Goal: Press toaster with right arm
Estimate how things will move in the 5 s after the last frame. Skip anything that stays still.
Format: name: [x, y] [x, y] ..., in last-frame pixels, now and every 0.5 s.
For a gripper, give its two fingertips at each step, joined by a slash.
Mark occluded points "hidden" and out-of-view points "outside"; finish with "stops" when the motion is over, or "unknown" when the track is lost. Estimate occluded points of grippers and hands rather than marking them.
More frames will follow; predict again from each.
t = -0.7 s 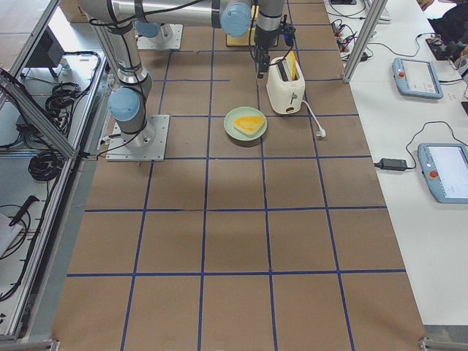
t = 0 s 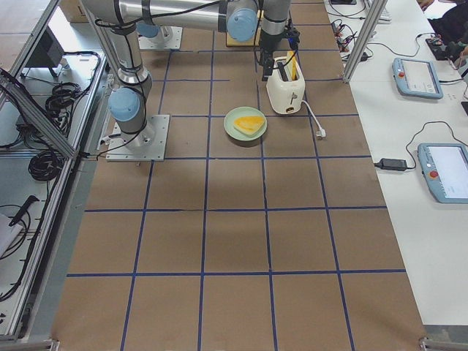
black robot gripper: [263, 80]/[266, 80] [259, 73]/[262, 73] [258, 68]/[261, 68] [263, 66]/[266, 66] [270, 66]/[273, 66] [279, 74]/[282, 74] [289, 89]/[292, 89] [294, 97]/[297, 97] [294, 99]/[297, 99] stops

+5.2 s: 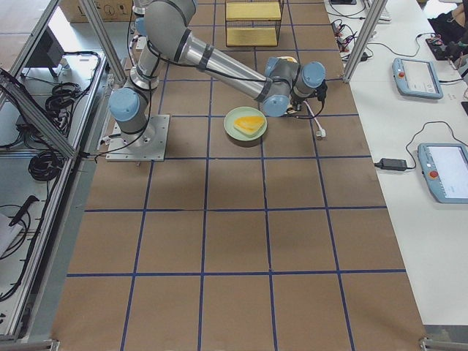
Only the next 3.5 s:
black robot gripper: [292, 103]/[295, 103] [292, 105]/[295, 105] [294, 101]/[297, 101] [297, 94]/[300, 93] [298, 86]/[301, 85] [286, 80]/[289, 80] [274, 75]/[277, 75] [261, 70]/[264, 70]

